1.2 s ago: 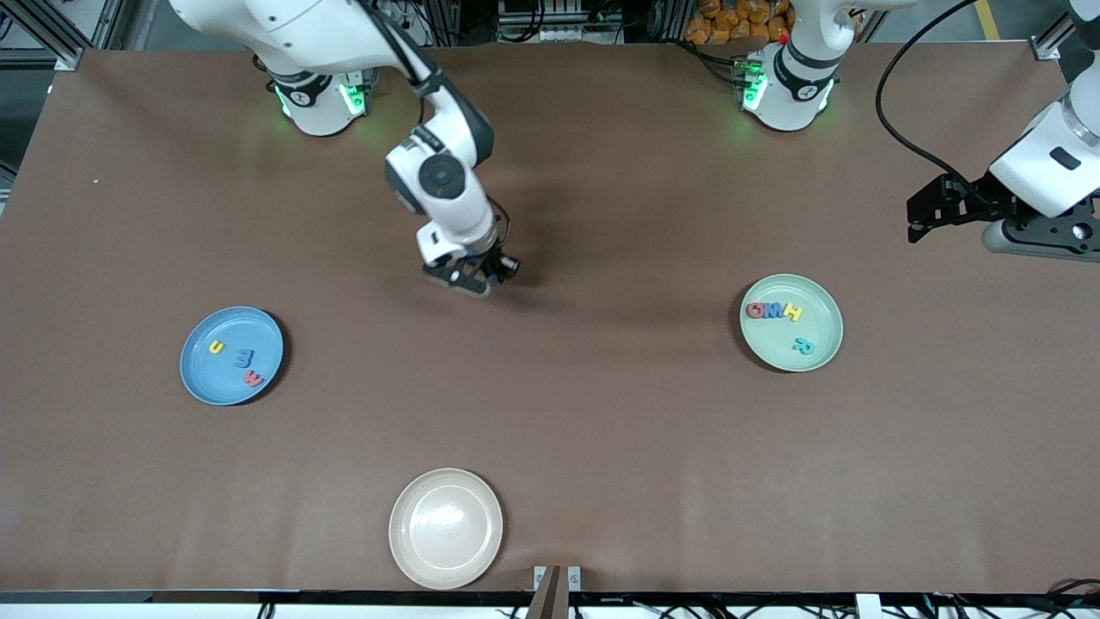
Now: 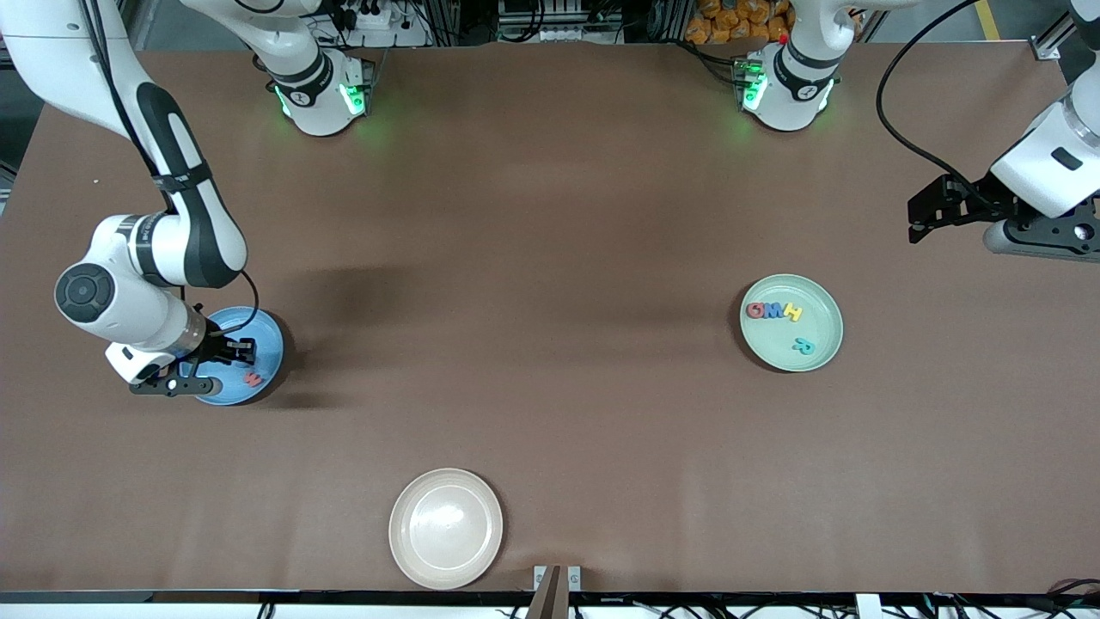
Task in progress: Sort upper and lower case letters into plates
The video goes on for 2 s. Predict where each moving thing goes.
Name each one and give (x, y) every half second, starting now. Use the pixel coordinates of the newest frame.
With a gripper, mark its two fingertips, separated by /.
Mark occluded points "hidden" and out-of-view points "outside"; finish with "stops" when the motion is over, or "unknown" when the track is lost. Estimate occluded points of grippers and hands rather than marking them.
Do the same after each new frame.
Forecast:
robot's right gripper: (230, 360)/(250, 360) (184, 339)/(237, 338) (70, 267)/(143, 263) (17, 223)/(99, 218) (20, 224)/(101, 219)

